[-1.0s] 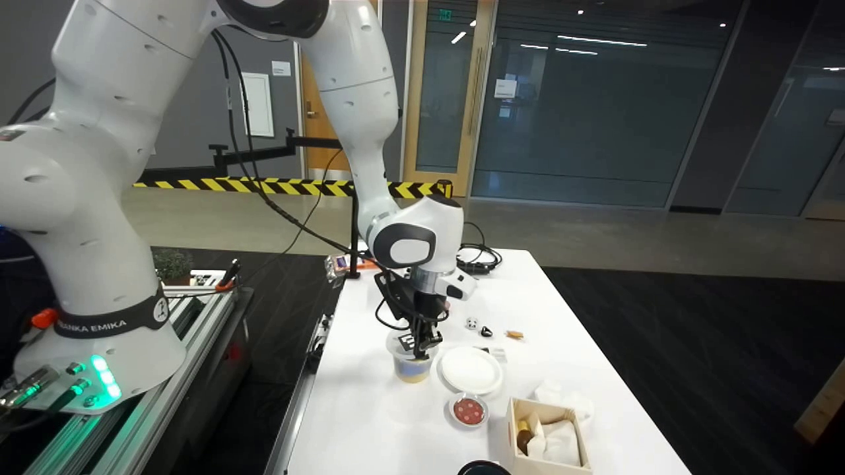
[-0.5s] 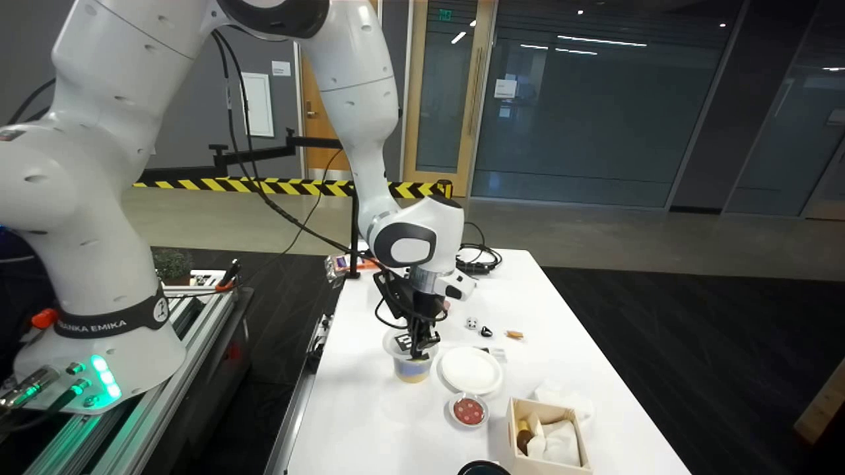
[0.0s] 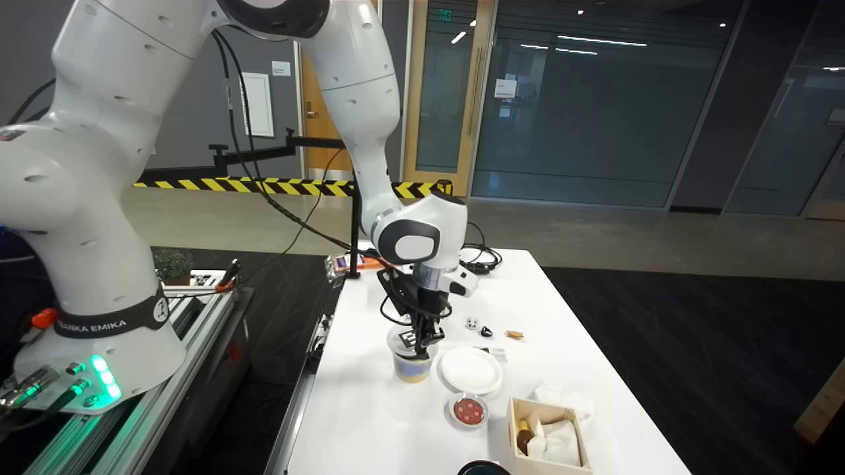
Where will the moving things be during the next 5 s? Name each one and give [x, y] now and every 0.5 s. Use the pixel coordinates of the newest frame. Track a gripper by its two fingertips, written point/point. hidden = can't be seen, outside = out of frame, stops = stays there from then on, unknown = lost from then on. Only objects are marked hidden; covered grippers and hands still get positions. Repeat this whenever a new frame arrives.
gripper: [421, 353]/[420, 351] [422, 352]/[421, 351] [422, 354]/[421, 352] [421, 355]/[420, 353] [420, 355]/[420, 354] [424, 354]/[423, 353] [424, 355]/[423, 354] [422, 357]/[421, 356] [427, 363]/[418, 349] [438, 361]/[422, 336] [430, 355]/[414, 331]

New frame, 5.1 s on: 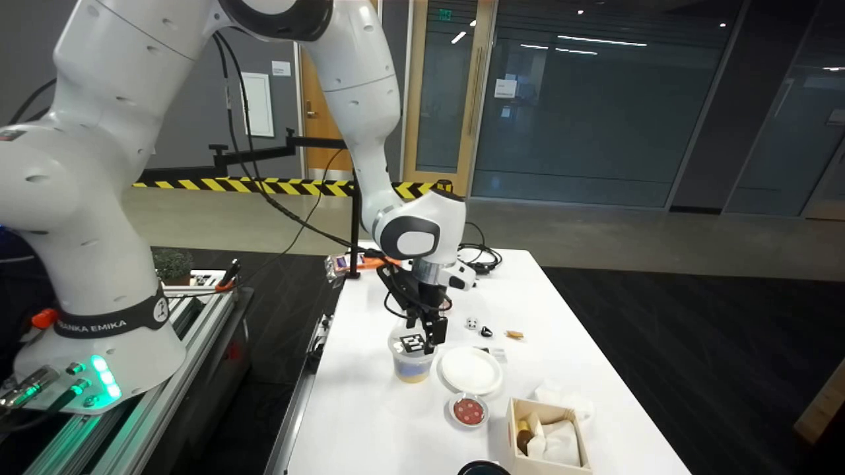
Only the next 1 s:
gripper: [429, 352]/[412, 329] [427, 341]/[413, 324] [419, 335]/[415, 330]

